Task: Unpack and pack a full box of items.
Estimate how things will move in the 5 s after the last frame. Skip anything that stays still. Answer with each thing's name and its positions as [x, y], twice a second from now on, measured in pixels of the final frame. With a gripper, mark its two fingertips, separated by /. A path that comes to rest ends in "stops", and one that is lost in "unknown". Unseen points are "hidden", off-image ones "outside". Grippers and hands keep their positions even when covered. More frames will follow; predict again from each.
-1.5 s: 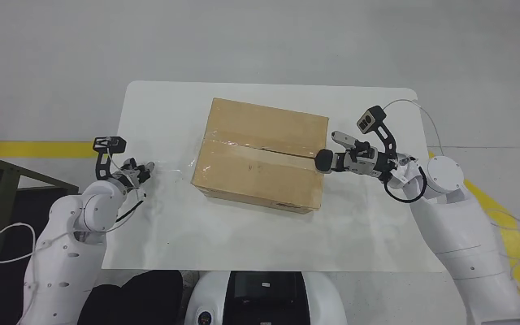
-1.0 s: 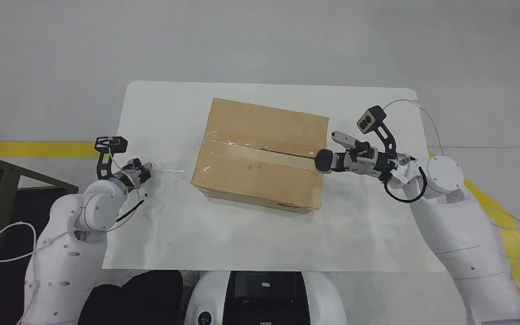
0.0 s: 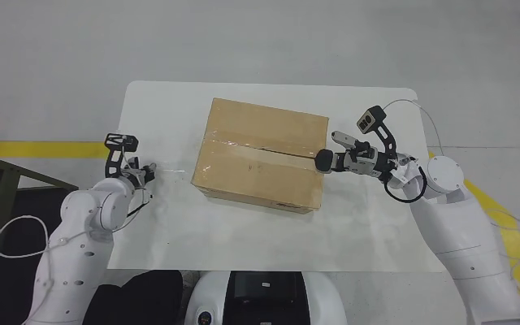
robot's left gripper: [135, 163]/[157, 165] [140, 165]/[154, 166] [147, 164]/[147, 164] [142, 164]/[144, 164] [126, 163]/[153, 166] [134, 164]/[160, 169] [135, 164]/[162, 169] [142, 167]/[165, 172] [154, 168]/[158, 169] [155, 165]/[156, 166] [153, 155]/[153, 155]

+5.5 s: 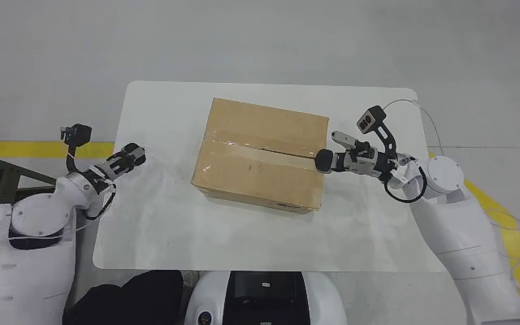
clear packing tape strip: [174, 166] [167, 159] [166, 140] [182, 118] [209, 108] [231, 117] [245, 127] [251, 135] [252, 139] [254, 142] [255, 143]
robot's left gripper: [143, 149]/[144, 149] [132, 142]/[132, 142] [126, 114]/[126, 114] [141, 83]/[141, 82] [189, 76]/[189, 75] [222, 87]/[222, 87] [234, 99]/[234, 99] [241, 114]/[241, 114] [238, 114]/[242, 111] [223, 116]/[236, 102] [179, 104]/[182, 90]

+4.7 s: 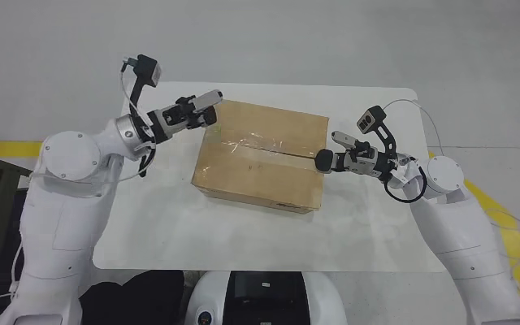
robot's left gripper: [213, 110]/[221, 96] [155, 101]/[154, 82] [104, 105]/[92, 79] [89, 106]/[64, 77] stops
robot's right gripper: [335, 133]/[315, 159] [335, 133]/[315, 159] [335, 133]/[315, 160] [335, 133]/[315, 159] [345, 120]/[319, 149] [290, 111]/[277, 145] [234, 109]/[239, 143] [201, 108]/[215, 143] [175, 106]/[196, 139] [168, 104]/[192, 138] [181, 103]/[201, 138]

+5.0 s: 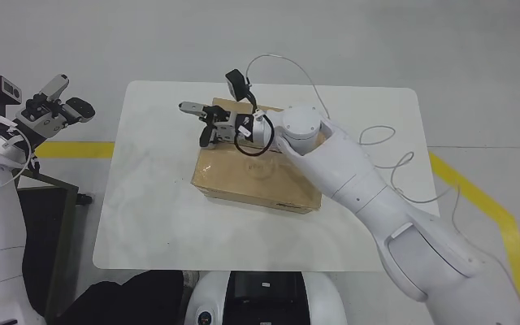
robot's right gripper: [181, 103]/[201, 138] [192, 108]/[213, 141] [216, 108]/[235, 141] [225, 115]/[245, 146] [242, 121]/[263, 150] [263, 129]/[285, 156] [289, 128]/[307, 158] [297, 116]/[300, 149] [278, 111]/[282, 146] [300, 116]/[303, 152] [304, 126]/[315, 158]

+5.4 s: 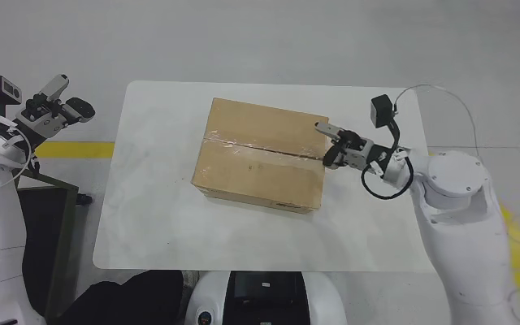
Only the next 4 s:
robot's right gripper: [317, 123]/[325, 155] [292, 118]/[292, 148] [234, 119]/[242, 147] [230, 118]/[241, 149] [270, 122]/[281, 154] [306, 122]/[310, 155] [361, 108]/[349, 142] [430, 91]/[402, 119] [455, 76]/[419, 105]

